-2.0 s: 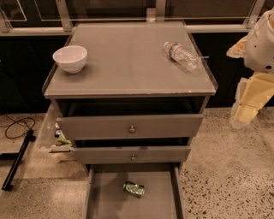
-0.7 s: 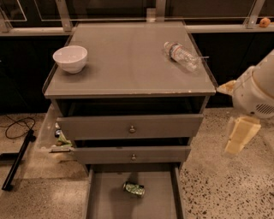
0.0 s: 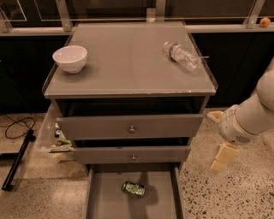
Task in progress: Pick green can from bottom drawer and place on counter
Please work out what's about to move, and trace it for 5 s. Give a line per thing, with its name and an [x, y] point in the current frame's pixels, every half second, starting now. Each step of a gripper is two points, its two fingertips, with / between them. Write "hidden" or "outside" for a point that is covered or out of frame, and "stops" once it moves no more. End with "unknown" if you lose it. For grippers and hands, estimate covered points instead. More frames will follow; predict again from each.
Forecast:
robot gripper with yellow fingers: [207, 114]/[214, 171] [200, 125]/[205, 178] [193, 136]/[195, 186] [189, 150]/[189, 196] [187, 162]/[183, 205] [183, 164]/[179, 207] [173, 167]/[169, 208] [168, 169]/[163, 208] [163, 170]/[158, 209] [159, 171]/[154, 209] [153, 170]/[149, 208]

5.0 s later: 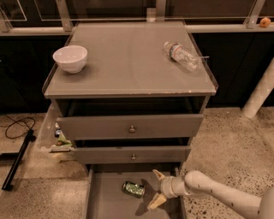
robot gripper with yellow fingers: [153, 170]/[149, 208] [151, 170]/[148, 208] [149, 172]/[146, 209] [146, 173]/[142, 210] [143, 174]/[139, 210] [141, 175]/[137, 209] [141, 175]/[135, 209] [139, 179]/[134, 204] [137, 183]/[134, 198] [137, 182]/[134, 197] [141, 181]/[138, 196]

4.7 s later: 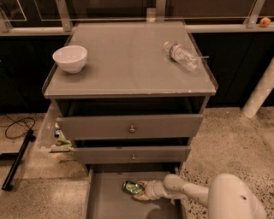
green can: [134, 188] [139, 187] [144, 185] [155, 180] [167, 175] [168, 170] [168, 165] [168, 162] [163, 160] [157, 148] [151, 127]
robot gripper with yellow fingers: [137, 182]/[134, 197] [143, 180]/[139, 195] [148, 178]/[145, 194] [159, 173]/[156, 190] [170, 167]/[168, 185] [171, 162]/[169, 181] [172, 157]/[170, 176] [170, 152]/[170, 173] [164, 149]/[166, 172] [158, 136]/[162, 161] [152, 113]/[157, 141]

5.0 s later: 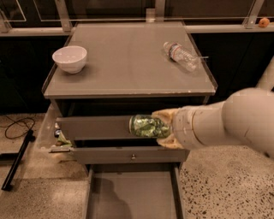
green can: [151, 127] [164, 100] [176, 85] [182, 74] [170, 59] [151, 50] [144, 49] [142, 52] [140, 56] [138, 58] [139, 58]
robot gripper with yellow fingers: [152, 113]/[157, 141] [165, 86]/[169, 115] [179, 71]/[180, 101] [186, 60]/[185, 90] [172, 47]/[174, 74] [153, 38]/[156, 64] [147, 38]/[148, 61] [146, 43]/[144, 64] [144, 47]/[142, 66] [143, 49]/[140, 68] [143, 49]/[140, 68]

